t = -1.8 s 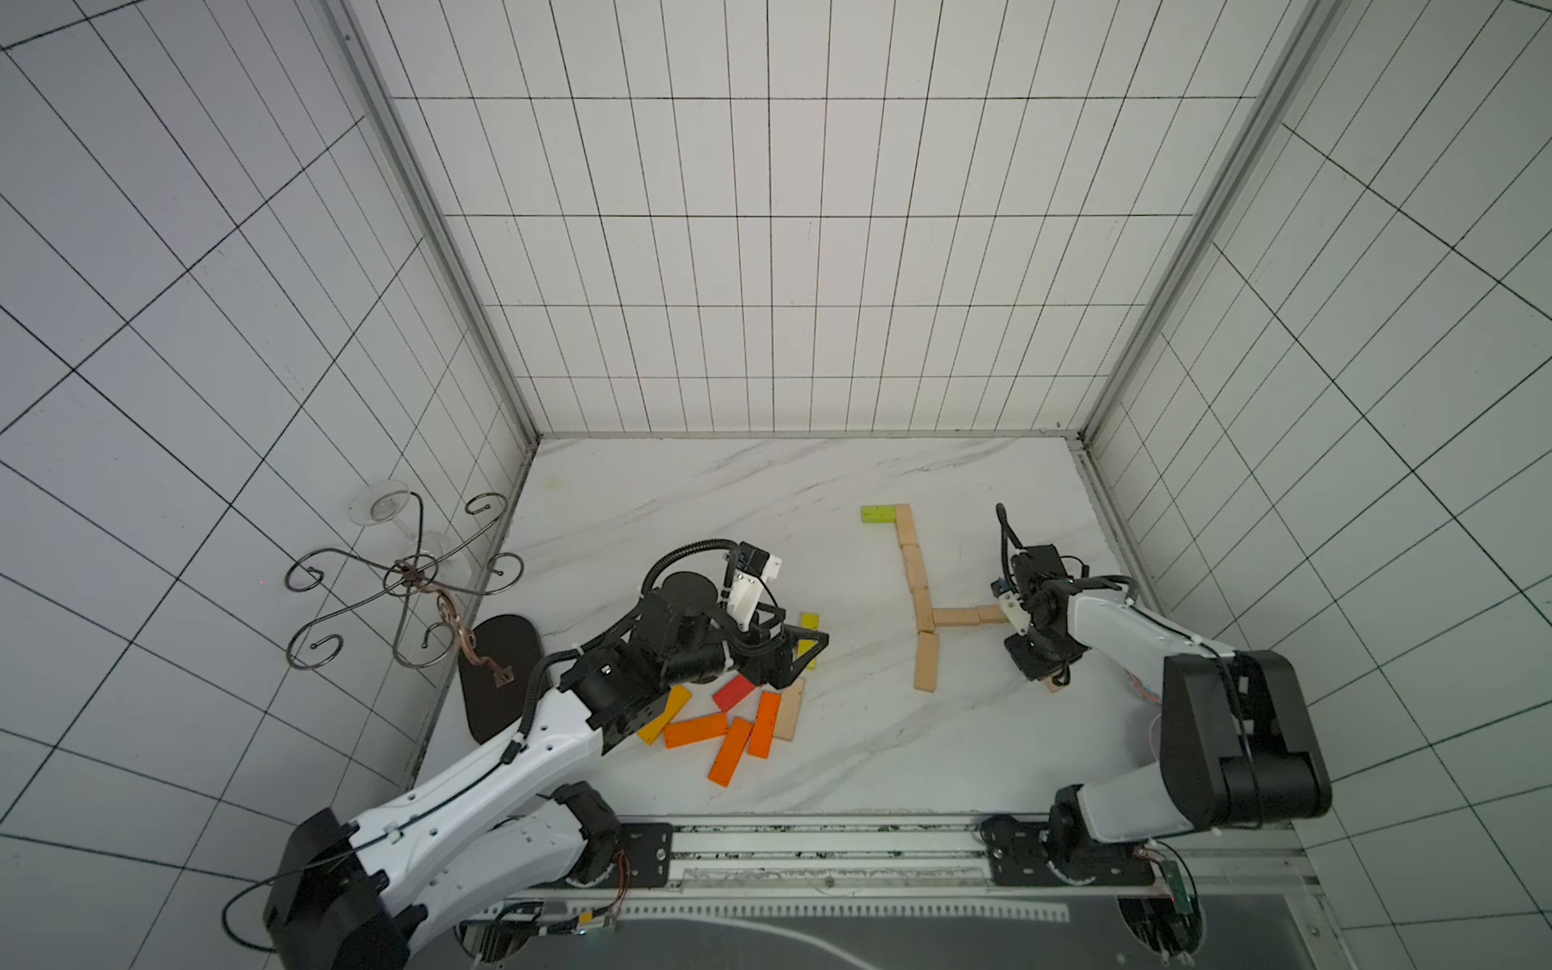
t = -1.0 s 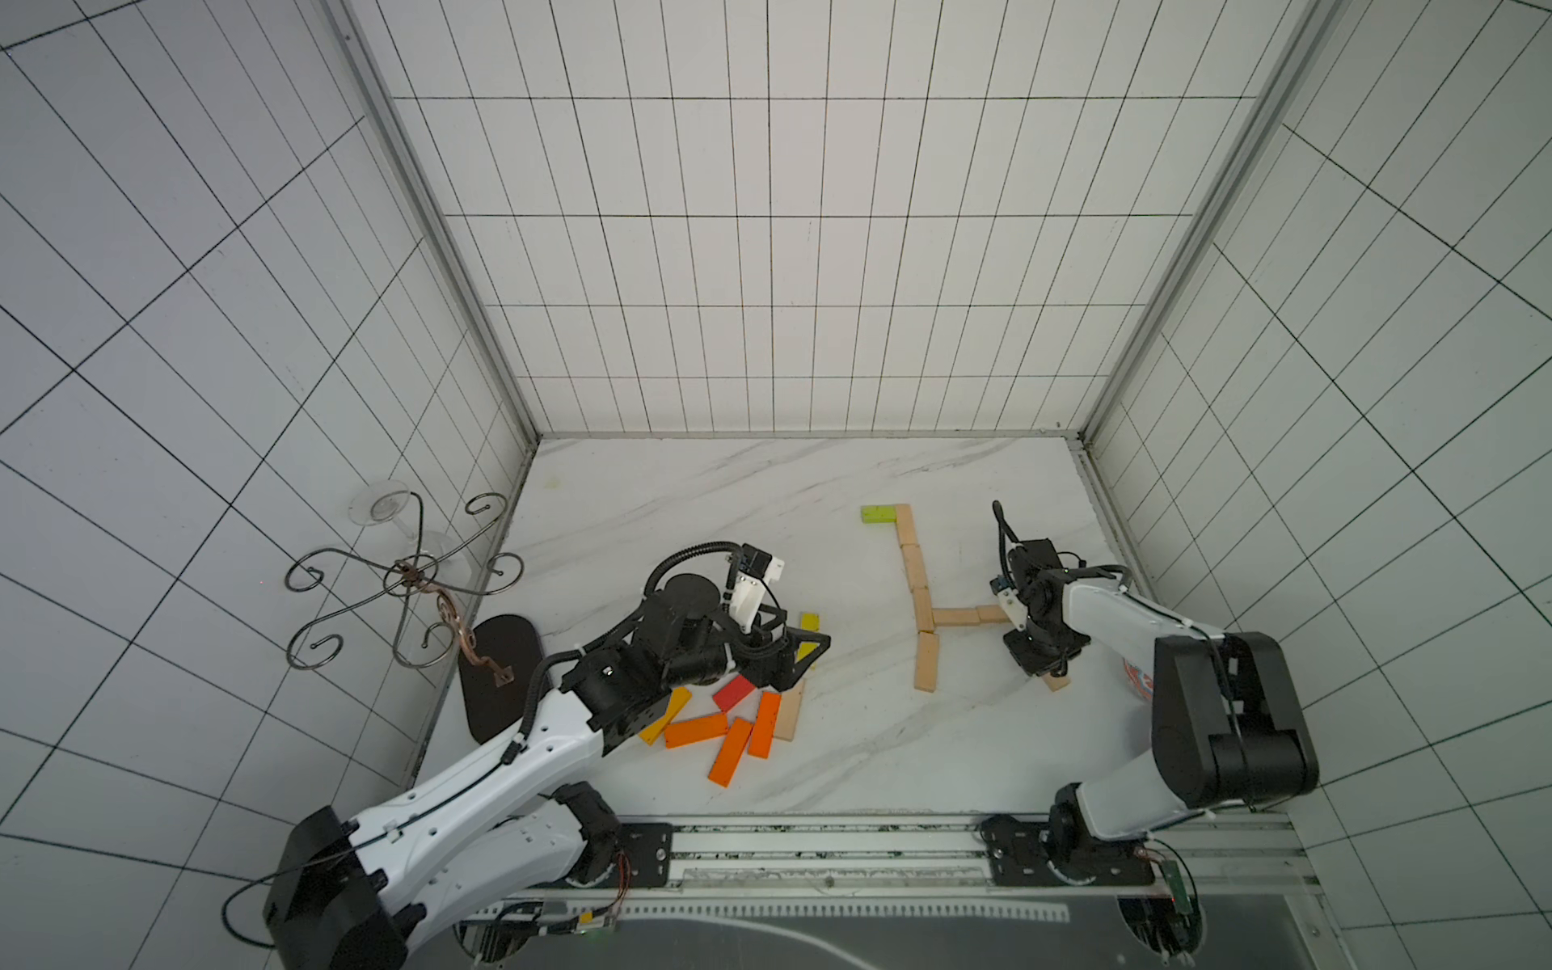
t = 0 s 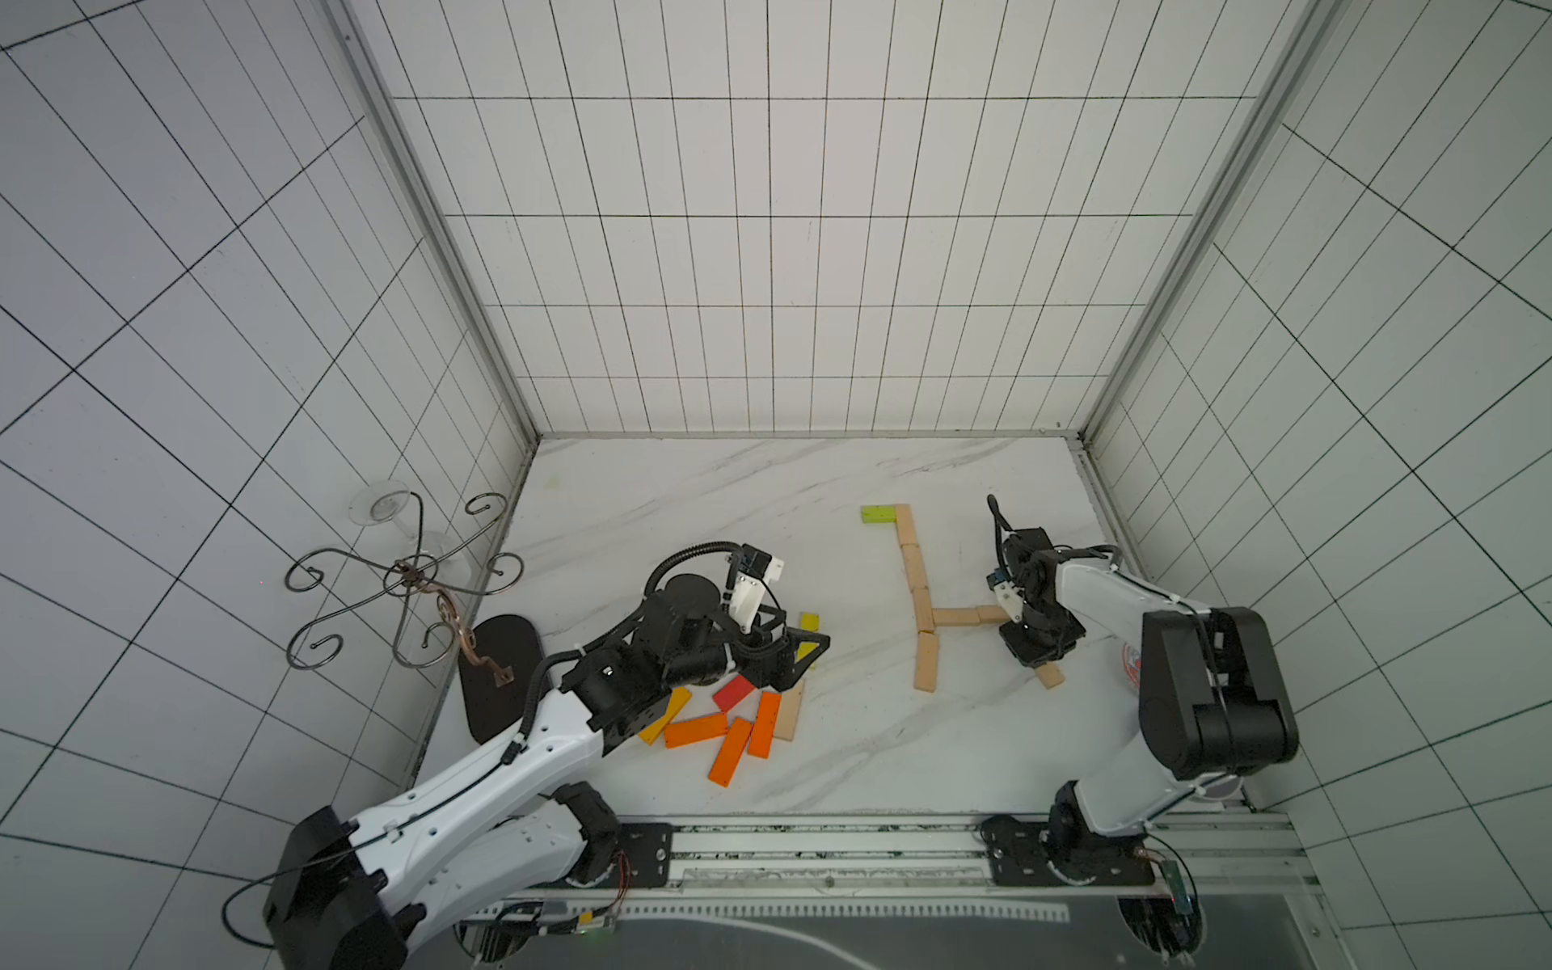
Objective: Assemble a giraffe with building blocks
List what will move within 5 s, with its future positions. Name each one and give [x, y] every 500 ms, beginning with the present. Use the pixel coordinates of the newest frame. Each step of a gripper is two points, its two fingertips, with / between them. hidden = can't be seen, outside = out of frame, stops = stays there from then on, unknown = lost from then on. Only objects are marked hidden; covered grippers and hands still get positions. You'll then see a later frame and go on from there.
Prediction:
robot's left gripper: [787, 616]/[827, 641] [786, 616]/[827, 641] [786, 616]/[827, 641] [786, 616]/[827, 641] [785, 618]/[826, 642] [785, 618]/[826, 643] [784, 617]/[825, 642] [781, 615]/[822, 638] [773, 612]/[815, 633] [736, 608]/[785, 622] [706, 653]/[757, 657]
robot's right gripper: [1027, 663]/[1042, 655] [1019, 659]/[1034, 652] [1018, 655]/[1033, 648] [1017, 650]/[1032, 643] [1017, 648]/[1032, 642] [1017, 648]/[1032, 642] [1012, 645]/[1032, 637] [1011, 643]/[1036, 633] [1004, 561]/[1035, 551] [915, 520]/[946, 512] [870, 621]/[895, 607]

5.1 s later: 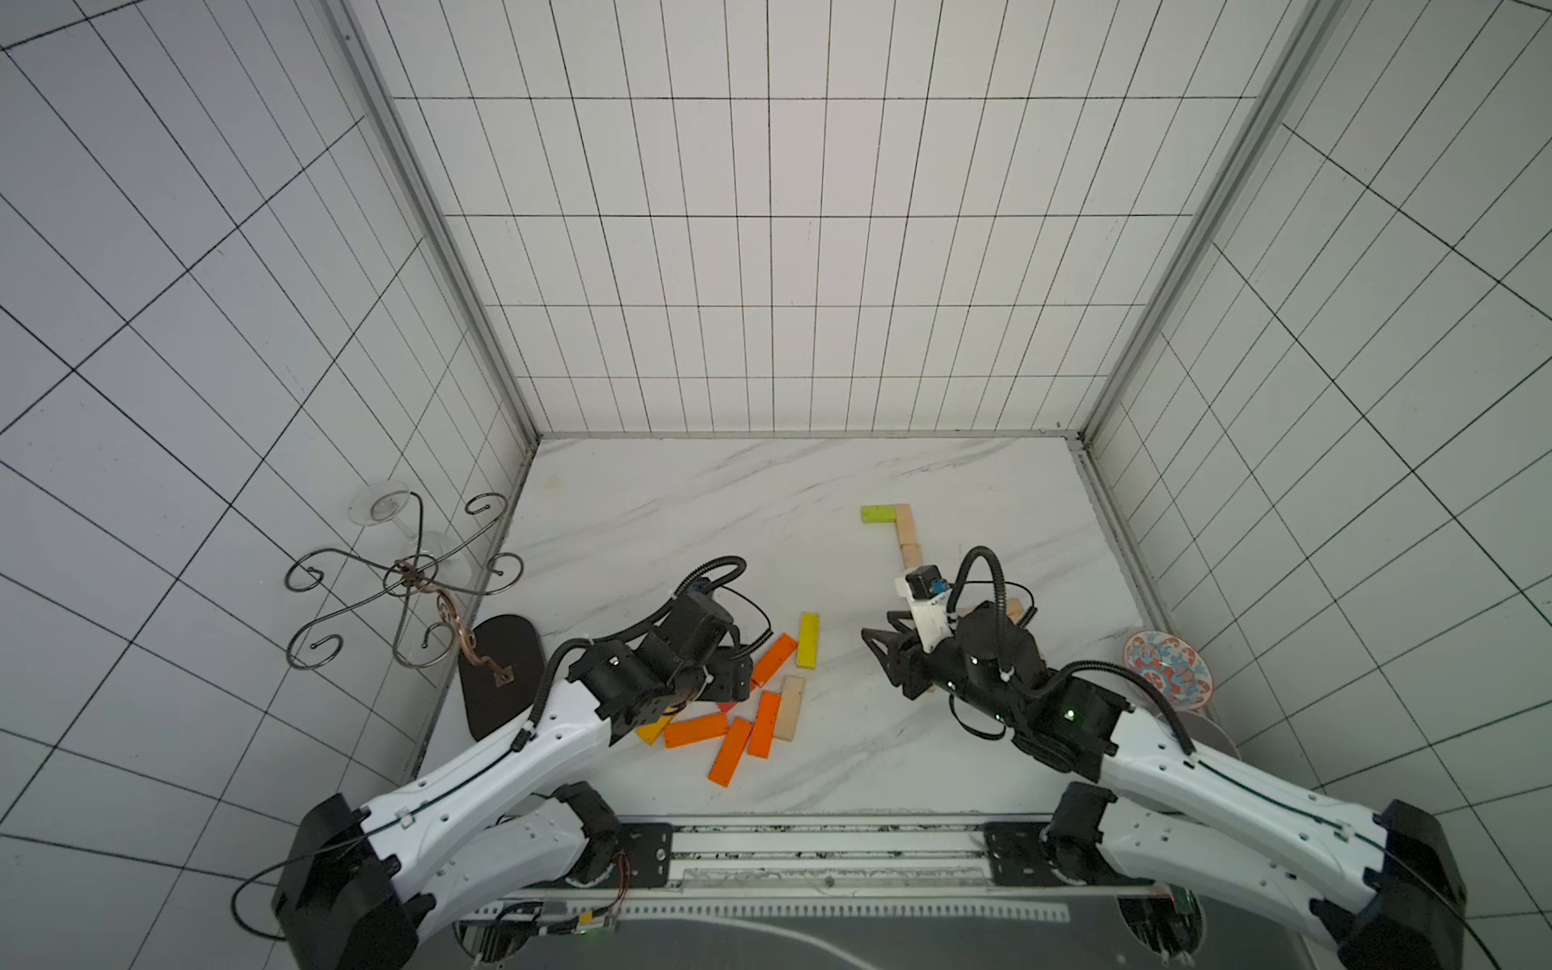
short red block: hidden hidden hidden [729, 696] [726, 705] [727, 710] [737, 604] [747, 497] hidden hidden hidden
robot's left gripper: [697, 666]/[749, 666] [688, 692]/[738, 685] [706, 697]/[754, 696] [719, 679]/[754, 687] [717, 686]/[743, 694] [717, 701]/[740, 708] [721, 635]/[737, 637] [746, 476]/[761, 481] [748, 492]/[755, 504] [738, 507]/[739, 521] [731, 520]/[730, 535]
robot's right gripper: [862, 633]/[885, 618] [852, 653]/[875, 636] [851, 655]/[873, 638] [851, 655]/[872, 639] [848, 660]/[868, 644] [846, 663]/[866, 648] [847, 663]/[866, 648] [852, 658]/[870, 643] [862, 658]/[880, 643] [882, 636]/[899, 624] [876, 638]/[892, 627]

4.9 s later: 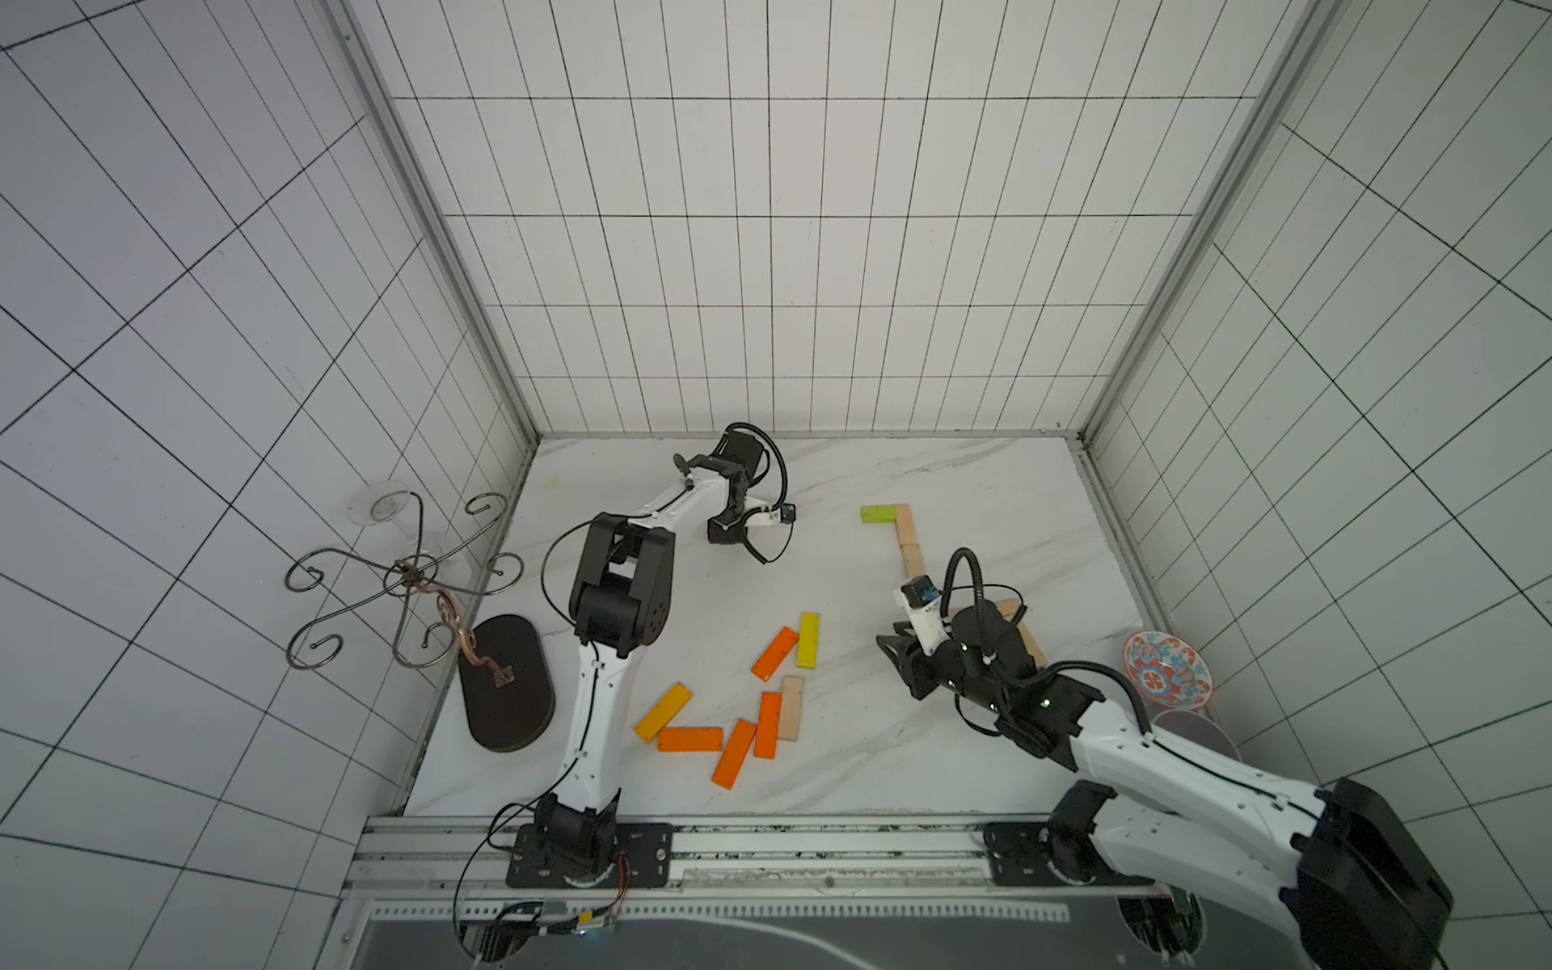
orange block: [774, 655] [774, 655] [774, 655] [774, 655] [774, 655] [774, 655] [774, 655] [773, 627] [771, 559] [767, 542] [761, 539]
robot's left gripper: [730, 521]/[730, 534] [733, 503]/[731, 535] [734, 495]/[731, 545] [727, 450]/[754, 512] [700, 526]/[738, 548] [748, 658]/[779, 674] [752, 669]/[783, 684] [767, 646]/[780, 652] [773, 559]/[786, 560] [762, 545]/[776, 546] [755, 546]/[773, 546]
robot's right gripper: [877, 639]/[893, 628] [875, 638]/[891, 626] [874, 638]/[890, 626] [877, 630]/[895, 619] [857, 651]/[874, 639] [850, 657]/[867, 645] [849, 656]/[866, 644] [850, 654]/[868, 642] [852, 653]/[869, 640] [861, 645]/[878, 634] [861, 642]/[878, 630]

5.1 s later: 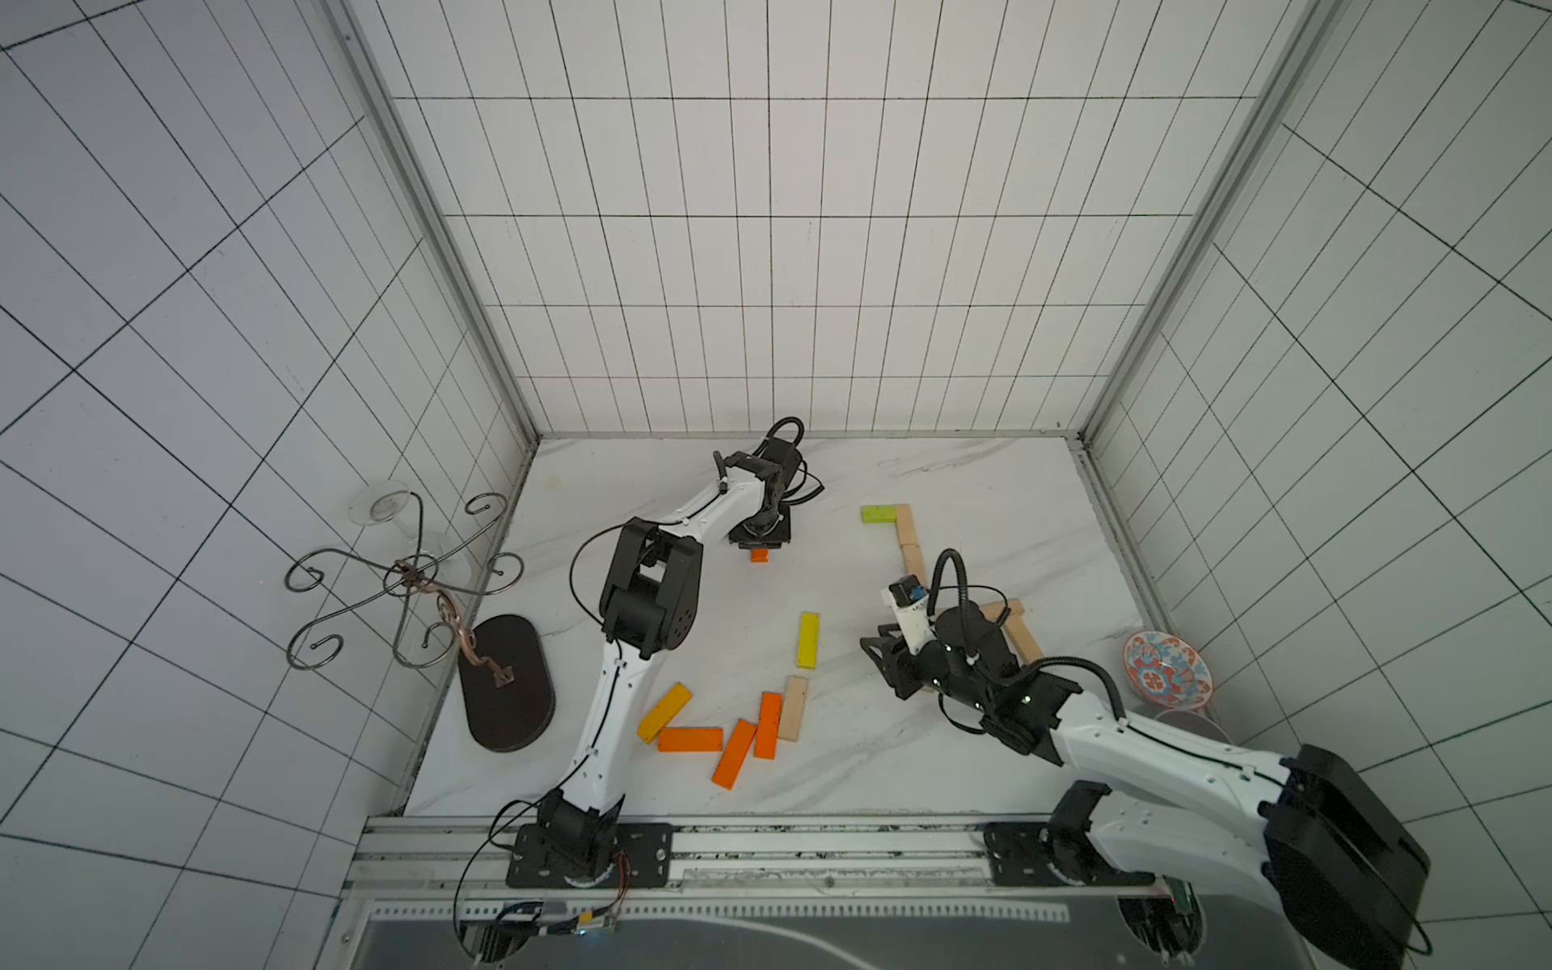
yellow block: [808, 640] [808, 640] [808, 640] [808, 640] [808, 640] [808, 640] [808, 640] [808, 640] hidden [783, 620] [750, 607]
robot's left gripper: [755, 545]/[769, 545] [742, 542]/[763, 542] [742, 542]/[760, 541] [739, 543]/[759, 542] [728, 546]/[755, 545] [714, 527]/[746, 527] [777, 594]/[810, 602] [797, 642]/[831, 651] [797, 651]/[823, 658] [767, 629]/[781, 631] [735, 616]/[766, 618]
robot's right gripper: [861, 641]/[878, 630] [860, 639]/[876, 627] [859, 638]/[875, 627] [859, 639]/[875, 627] [859, 639]/[875, 628] [874, 630]/[891, 620] [895, 625]/[913, 615] [898, 635]/[916, 626] stops

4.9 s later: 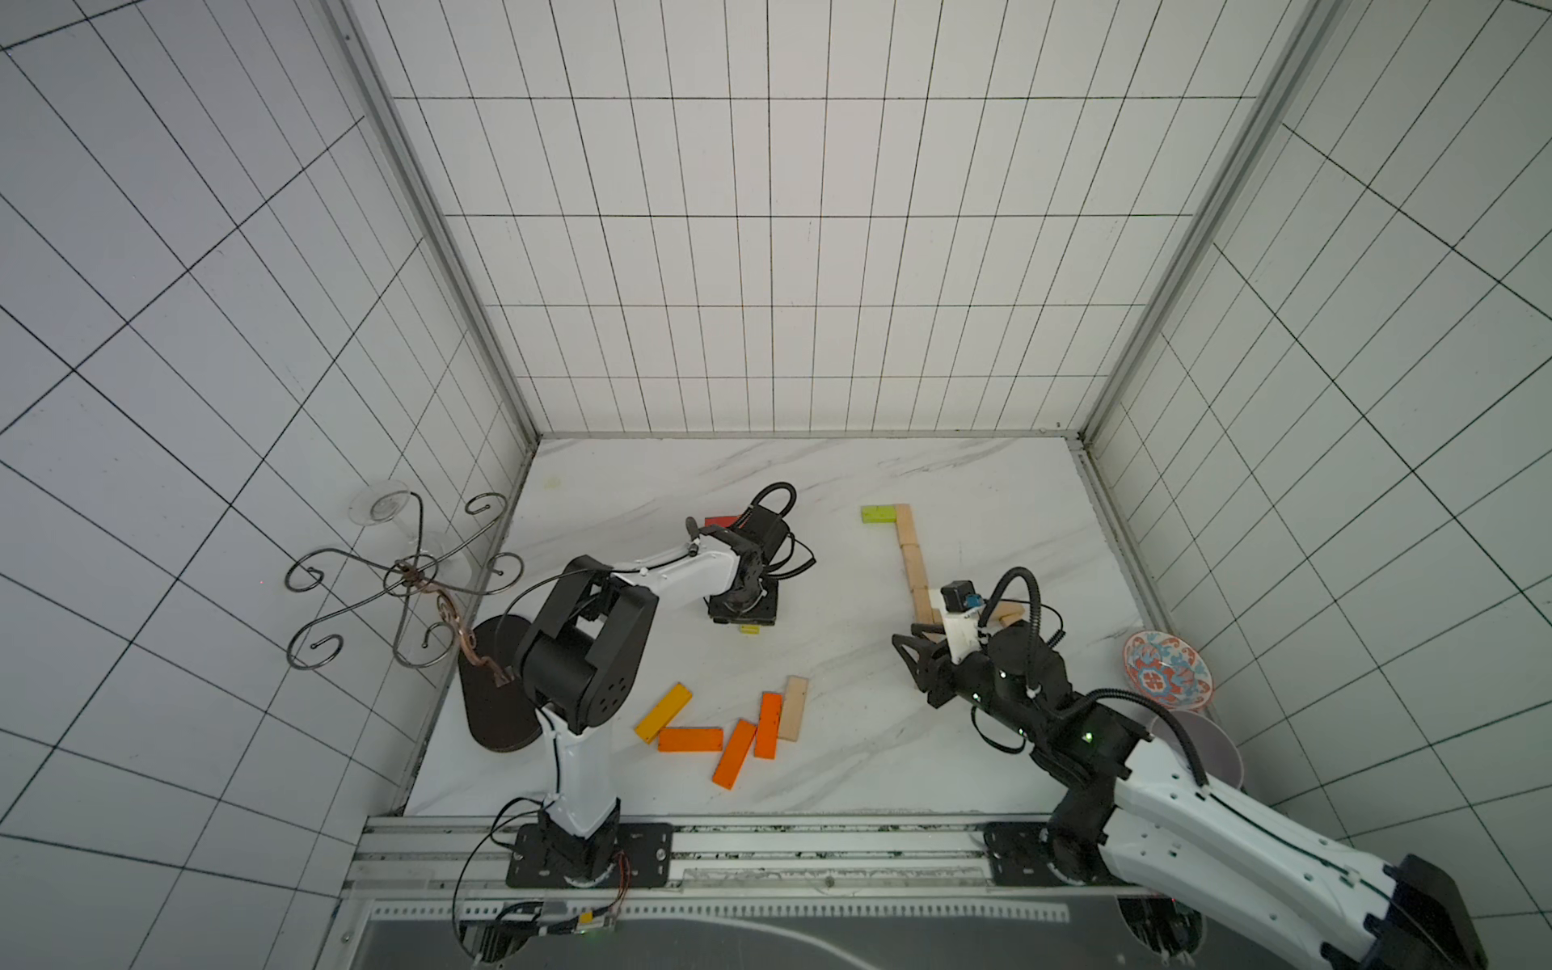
robot's left gripper: [736, 617]/[766, 619] [737, 606]/[754, 606] [743, 591]/[758, 590] [742, 582]/[757, 582] [740, 580]/[757, 579] [740, 579]/[759, 578] [738, 578]/[756, 576] [730, 577]/[760, 575] [728, 538]/[763, 537] [729, 633]/[764, 637] [742, 697]/[776, 704]

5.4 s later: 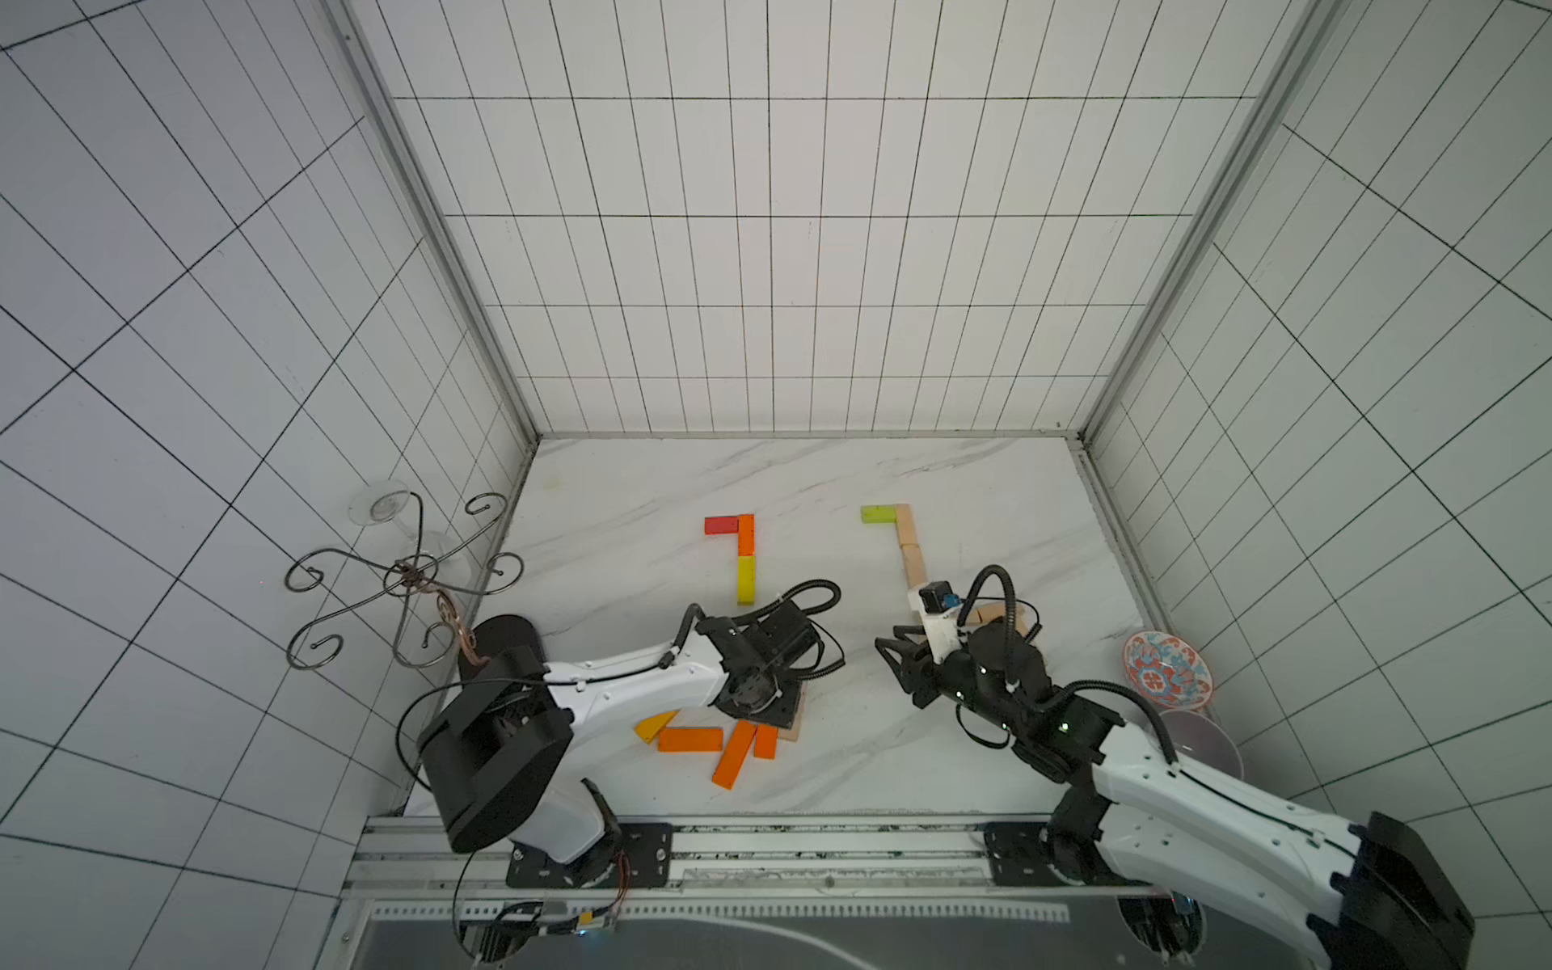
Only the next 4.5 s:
plain wooden block: [791, 708] [782, 688] [773, 669] [759, 645] [748, 643] [743, 637] stops
robot's left gripper: [762, 706]/[792, 713] [785, 704]/[814, 712] [789, 689]/[804, 693] [754, 641]/[769, 641] [737, 636]/[761, 637] [736, 629]/[751, 629] [738, 621]/[753, 621] [731, 622]/[758, 622] [721, 561]/[759, 560] [688, 547]/[729, 548]
robot's right gripper: [875, 642]/[892, 631] [877, 639]/[894, 629] [878, 638]/[895, 628] [878, 639]/[896, 629] [879, 639]/[897, 628] [879, 639]/[897, 629] [879, 639]/[897, 629] [879, 639]/[896, 629] [894, 647]/[913, 635] [897, 594]/[918, 580]

